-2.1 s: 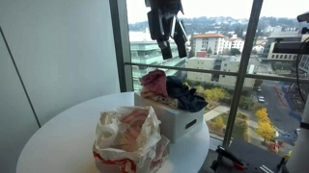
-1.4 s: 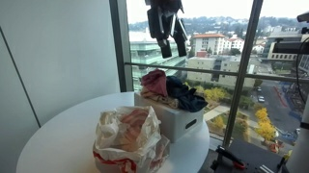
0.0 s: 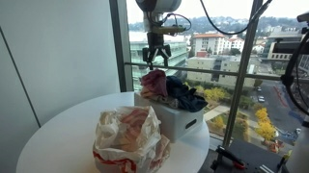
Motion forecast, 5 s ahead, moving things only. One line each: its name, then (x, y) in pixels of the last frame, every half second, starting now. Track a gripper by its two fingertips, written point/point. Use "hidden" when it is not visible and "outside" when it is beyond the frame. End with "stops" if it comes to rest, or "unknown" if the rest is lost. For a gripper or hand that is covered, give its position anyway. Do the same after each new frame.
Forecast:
pink cloth: (154, 82) (154, 82) (154, 83) (154, 84) (150, 82) (139, 79) (130, 88) (136, 108) (136, 116) (132, 119) (128, 122)
gripper: (166, 66)/(153, 70) (165, 68)/(152, 72) (164, 73)/(152, 77) (160, 78)/(155, 79) (156, 76)/(155, 76) (143, 60)/(141, 60) (129, 61)/(128, 62) (134, 81)/(133, 81) (130, 98)/(129, 99) (117, 95)/(116, 96) (117, 98)/(116, 99)

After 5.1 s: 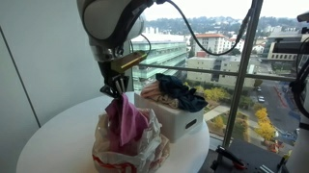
pink cloth: (127, 123) (136, 133) (142, 135) (140, 135) stops
dark blue garment: (182, 93) (182, 93) (182, 93) (182, 93) (182, 93) (182, 93) (182, 93) (183, 94) (183, 94) (183, 91) (165, 74)
gripper: (122, 101)/(121, 102) (141, 116)/(140, 117) (142, 125)/(141, 126) (138, 119)/(135, 124) (144, 88)/(134, 93) (167, 72)/(155, 75) (175, 74)/(163, 76) (172, 81)/(160, 83) (169, 84)/(164, 84) (169, 75)/(168, 76) (161, 47)/(159, 47)

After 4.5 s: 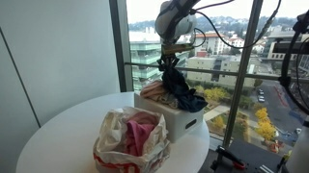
pink cloth: (139, 136) (139, 136) (139, 136) (139, 136) (139, 136) (139, 137) (138, 137) (137, 141) (137, 141) (137, 142) hidden
dark blue garment: (183, 91) (164, 73) (146, 58) (134, 66) (122, 74) (131, 73) (139, 71) (142, 92) (135, 99) (137, 109) (140, 125)
gripper: (169, 74)/(168, 74) (160, 45)/(158, 45) (131, 11)/(129, 11) (113, 12)/(111, 12) (120, 26)/(119, 27) (132, 9)/(130, 10) (139, 17)/(137, 18) (137, 52)/(135, 52) (119, 67)/(118, 68) (133, 85)/(132, 86) (139, 111)/(138, 113)

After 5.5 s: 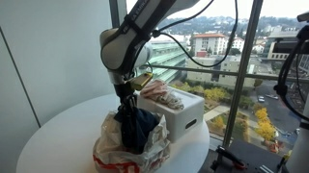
dark blue garment: (137, 128) (136, 136) (135, 136) stops
peach cloth: (154, 89) (154, 89) (154, 89) (154, 89) (154, 89) (154, 89) (154, 90) (153, 87) (153, 79) (153, 70) (147, 78)
gripper: (134, 118)/(133, 120) (134, 137)/(133, 138) (133, 133)/(129, 137) (134, 99)/(121, 106) (158, 64)/(144, 68) (163, 74)/(151, 78) (164, 84)/(152, 89) (161, 90)/(154, 92) (158, 87)/(156, 87) (158, 66)/(155, 66) (150, 49)/(147, 50)

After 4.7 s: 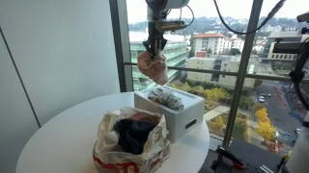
dark blue garment: (134, 135) (134, 135) (134, 136) (132, 137) (130, 140) (127, 141) stops
peach cloth: (153, 67) (144, 84) (136, 102) (131, 114) (130, 123) (127, 131) (125, 131) stops
gripper: (156, 58)/(154, 59) (146, 50)/(143, 51) (137, 80)/(134, 82) (140, 113)/(138, 116) (136, 121)/(134, 124) (131, 132)/(128, 135) (132, 121)/(123, 131) (153, 84)/(139, 93) (176, 76)/(163, 80) (165, 90)/(152, 91) (166, 98)/(154, 101)

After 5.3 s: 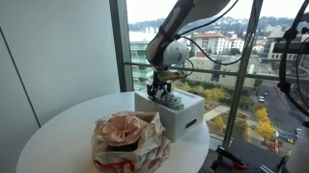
light grey cloth: (167, 100) (167, 99) (157, 106) (145, 114) (138, 121) (136, 124) stops
gripper: (162, 99)/(154, 101) (159, 98)/(157, 99) (152, 80)/(151, 80) (135, 59)/(133, 60) (125, 65)/(123, 66) (141, 95)/(131, 103) (146, 109)/(130, 118) (147, 115)/(136, 122) (140, 118)/(138, 119) (136, 113)/(133, 115) (136, 96)/(132, 98)

